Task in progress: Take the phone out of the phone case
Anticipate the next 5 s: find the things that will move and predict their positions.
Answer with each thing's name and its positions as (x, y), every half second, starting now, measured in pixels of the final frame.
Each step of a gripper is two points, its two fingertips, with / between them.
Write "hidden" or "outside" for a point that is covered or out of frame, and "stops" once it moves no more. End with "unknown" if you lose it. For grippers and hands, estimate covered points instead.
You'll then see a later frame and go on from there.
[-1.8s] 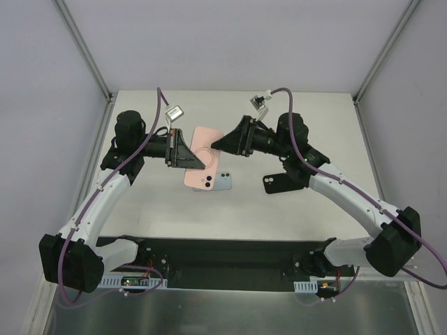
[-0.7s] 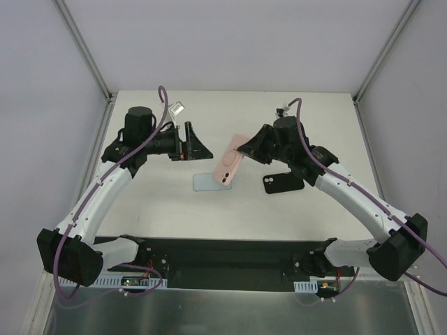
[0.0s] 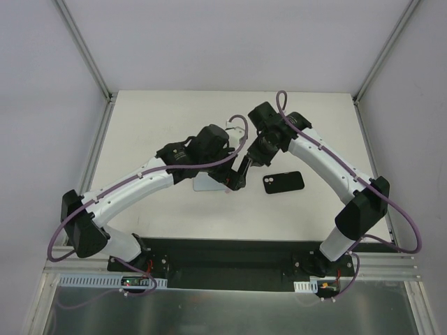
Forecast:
pink phone case: (238, 172) (238, 177) (238, 178) (233, 180) (226, 176) (226, 176) (222, 164) stops
light blue phone with black screen: (238, 172) (238, 177) (238, 178) (233, 180) (226, 177) (226, 176) (222, 164) stops
robot's left gripper: (224, 170)/(245, 184) (230, 173)/(245, 185) (233, 176)/(244, 186) (236, 180)/(238, 181) (226, 179)/(228, 181) (228, 178)/(229, 179) (224, 166)/(224, 167) stops
robot's right gripper: (250, 162)/(251, 163) (248, 168)/(250, 169) (248, 168)/(249, 169) (245, 162)/(252, 168) (267, 140)/(283, 149) (266, 157)/(284, 162) (256, 165)/(273, 163) (252, 152)/(271, 152) stops

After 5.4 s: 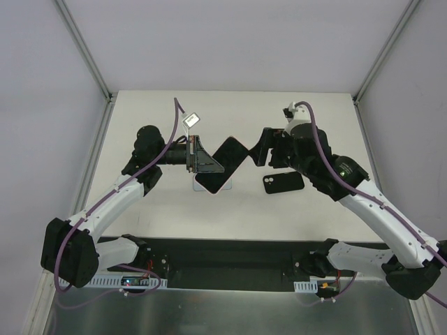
pink phone case: (222, 165) (222, 164) (221, 164) (218, 162) (215, 160) (214, 160) (213, 159) (209, 151) (206, 143) stops
light blue phone with black screen: (222, 165) (222, 164) (221, 164) (218, 162) (215, 160) (214, 160) (213, 159) (209, 151) (206, 143) stops
robot's left gripper: (224, 168)/(224, 168) (224, 167)/(224, 167) (223, 166)/(224, 166) (222, 163)/(223, 162) (219, 161)/(220, 160) (219, 161)/(219, 159) (218, 160)/(218, 159) (211, 155)/(210, 155) (209, 146)/(208, 145) stops
robot's right gripper: (251, 151)/(272, 150) (252, 149)/(274, 149) (248, 149)/(271, 148) (243, 147)/(266, 147) (237, 145)/(257, 147) (234, 144)/(253, 148) (230, 144)/(233, 145) (231, 143)/(232, 145) (226, 132)/(226, 132) (225, 127)/(224, 128) (225, 128)/(224, 130)

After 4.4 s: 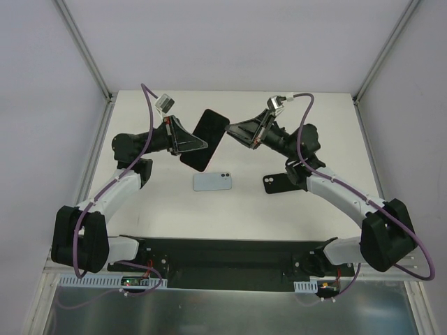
pink phone case: (205, 140) (207, 143) (208, 144) (207, 142) (202, 136) (198, 132) (199, 140) (201, 146) (202, 147) (203, 156) (205, 163)
light blue phone with black screen: (205, 140) (207, 143) (208, 144) (207, 142) (202, 136) (198, 132) (199, 140) (201, 146) (202, 147) (203, 156) (205, 163)
robot's left gripper: (208, 144)/(207, 143) (210, 147)/(209, 146) (210, 147)/(209, 147) (210, 147)/(209, 147) (206, 141)/(205, 140) (203, 139)/(202, 139) (205, 149)/(204, 149) (205, 152)/(204, 152) (205, 152)/(204, 153) (207, 166)/(206, 166) (208, 168)/(207, 168)
robot's right gripper: (225, 127)/(225, 128) (224, 128)/(224, 130) (232, 126)/(231, 128) (231, 127)/(231, 128) (221, 111)/(221, 112) (217, 103)/(216, 103) (215, 114)/(214, 115) (251, 119)/(255, 122) (233, 130)/(244, 129) (232, 128)/(244, 126) (233, 136)/(244, 136)

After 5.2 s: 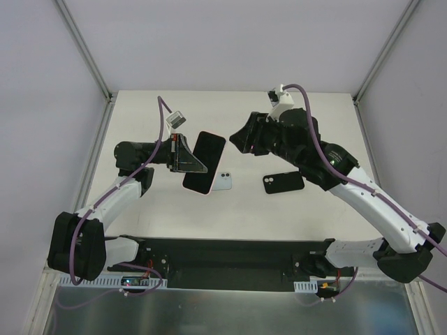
pink phone case: (205, 163) (204, 162) (203, 160) (200, 163) (194, 171) (193, 173) (198, 174) (210, 173) (240, 176) (265, 185) (263, 190)
light blue phone with black screen: (205, 163) (204, 162) (203, 160) (200, 163) (194, 171) (193, 173) (198, 174) (209, 173) (238, 175) (263, 184) (260, 190)
robot's left gripper: (208, 168)/(207, 168) (207, 168)/(206, 168) (206, 165)/(205, 165) (204, 167)/(203, 167) (200, 176)/(199, 176) (200, 176)/(199, 176) (204, 176)/(203, 177) (214, 163)/(209, 164) (212, 158)/(212, 160) (211, 159)/(212, 161) (209, 163)/(213, 163)
robot's right gripper: (231, 137)/(243, 136) (228, 138)/(240, 137) (226, 136)/(239, 136) (219, 142)/(228, 141) (197, 149)/(202, 149) (191, 153)/(193, 153) (202, 152)/(203, 152) (220, 154)/(221, 154) (260, 159)/(261, 159) (270, 166)/(272, 166) (265, 173)/(266, 173)

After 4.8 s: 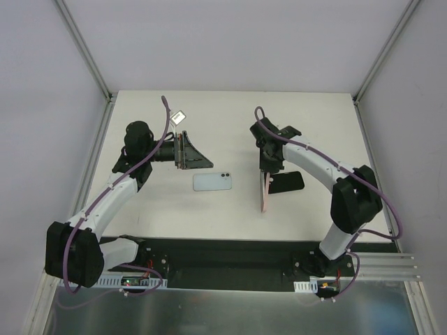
pink phone case: (265, 189) (257, 192) (254, 196) (252, 198) (251, 199) (250, 200) (250, 200) (251, 200) (249, 200) (245, 200) (243, 200)
light blue phone with black screen: (263, 188) (255, 192) (251, 195) (249, 197) (248, 198) (247, 198) (245, 198) (246, 198) (244, 198) (241, 198) (240, 198)
robot's left gripper: (210, 162)/(212, 162) (208, 164)/(213, 163) (207, 166)/(213, 164) (207, 168)/(213, 165) (207, 168)/(213, 166) (207, 169)/(214, 166) (210, 178)/(219, 171) (226, 199)/(237, 185) (224, 197)/(237, 183) (221, 200)/(236, 189) (224, 200)/(240, 192)
robot's right gripper: (268, 172)/(269, 172) (259, 176)/(261, 176) (254, 179)/(256, 179) (252, 180)/(253, 180) (248, 182)/(251, 182) (248, 183)/(251, 183) (247, 186)/(251, 186) (246, 187)/(248, 187) (246, 187)/(247, 187) stops

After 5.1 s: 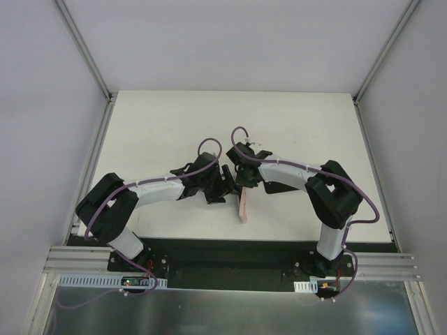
pink phone case: (243, 200) (243, 201) (244, 202) (247, 209) (258, 213) (265, 210) (272, 204) (268, 201) (251, 190) stops
light blue phone with black screen: (240, 198) (239, 198) (240, 200) (243, 204) (214, 175) (210, 167) (209, 168) (190, 163) (167, 172) (172, 174) (172, 174)
robot's left gripper: (226, 199)/(240, 192) (236, 194)/(239, 193) (238, 195)/(239, 195) (240, 200)/(241, 200) (212, 171)/(214, 170) (207, 160)/(209, 160) (209, 161)/(210, 161) (186, 154)/(188, 154) (163, 162)/(165, 162) (156, 158)/(175, 157) (146, 146)/(170, 141)
robot's right gripper: (242, 188)/(244, 188) (242, 188)/(244, 188) (245, 187)/(247, 187) (249, 194)/(251, 194) (257, 197)/(259, 198) (265, 194)/(267, 195) (269, 187)/(271, 187) (261, 186)/(263, 186) (245, 174)/(249, 175) (250, 168)/(266, 170) (282, 166)/(308, 170)

